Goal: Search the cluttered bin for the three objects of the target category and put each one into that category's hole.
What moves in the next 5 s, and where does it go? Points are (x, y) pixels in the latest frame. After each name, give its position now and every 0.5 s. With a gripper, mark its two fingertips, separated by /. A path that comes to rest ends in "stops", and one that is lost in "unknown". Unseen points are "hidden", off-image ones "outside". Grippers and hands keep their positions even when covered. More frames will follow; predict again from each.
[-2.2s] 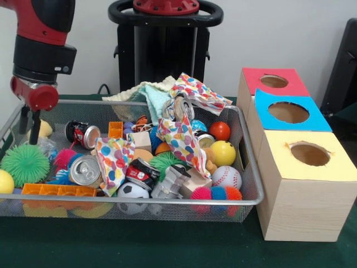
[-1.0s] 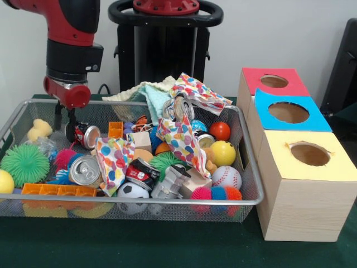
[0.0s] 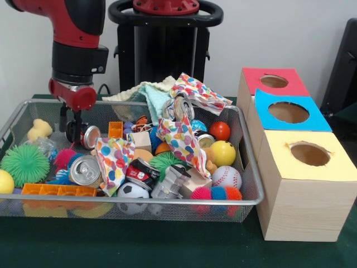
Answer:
gripper: (73, 138)/(62, 131) (66, 139)/(55, 131) (58, 141)/(47, 133) (51, 143)/(40, 135) (49, 143)/(39, 135) (45, 143)/(36, 135) (46, 143)/(37, 135) (45, 145)/(36, 137) (35, 149)/(26, 141) (36, 150)/(27, 142) (30, 150)/(22, 142)

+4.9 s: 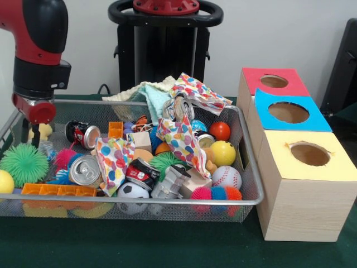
crushed clear plastic bottle: (40, 149) (41, 149) (43, 150) (47, 151) (55, 147) (58, 145) stops
gripper: (31, 150)/(23, 142) (31, 151)/(23, 143) (35, 153)/(27, 145) (40, 154)/(32, 147) (51, 150)/(42, 143) (55, 147)/(45, 140) (44, 142)/(34, 135) (21, 130)/(11, 123) (8, 121)/(8, 121) (11, 121)/(11, 121) (12, 121)/(12, 121)

